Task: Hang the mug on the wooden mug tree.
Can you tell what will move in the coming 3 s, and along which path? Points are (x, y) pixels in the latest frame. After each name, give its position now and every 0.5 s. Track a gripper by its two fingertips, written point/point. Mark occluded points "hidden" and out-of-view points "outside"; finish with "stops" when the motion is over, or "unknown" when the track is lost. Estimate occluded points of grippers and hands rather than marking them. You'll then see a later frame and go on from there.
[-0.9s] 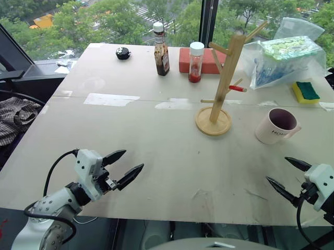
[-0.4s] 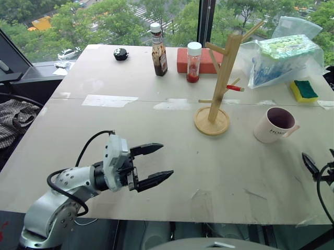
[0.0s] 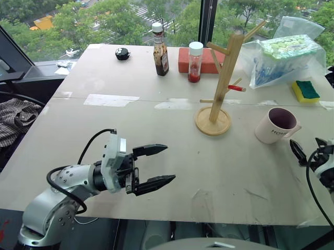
pink mug: (277, 126) (275, 125) (274, 119) (255, 111) (245, 110) (224, 106) (233, 106)
left gripper: (168, 147)/(176, 176) (164, 143)/(173, 171) (153, 132)/(166, 157) (147, 128)/(159, 152) (147, 132)/(161, 155) (148, 127)/(163, 148) (147, 136)/(164, 154)
right gripper: (290, 139)/(315, 138) (287, 133)/(298, 131) (290, 119)/(295, 113) (269, 101)/(272, 95) (258, 96)/(260, 91) (240, 99)/(241, 91) (258, 126)/(269, 112)

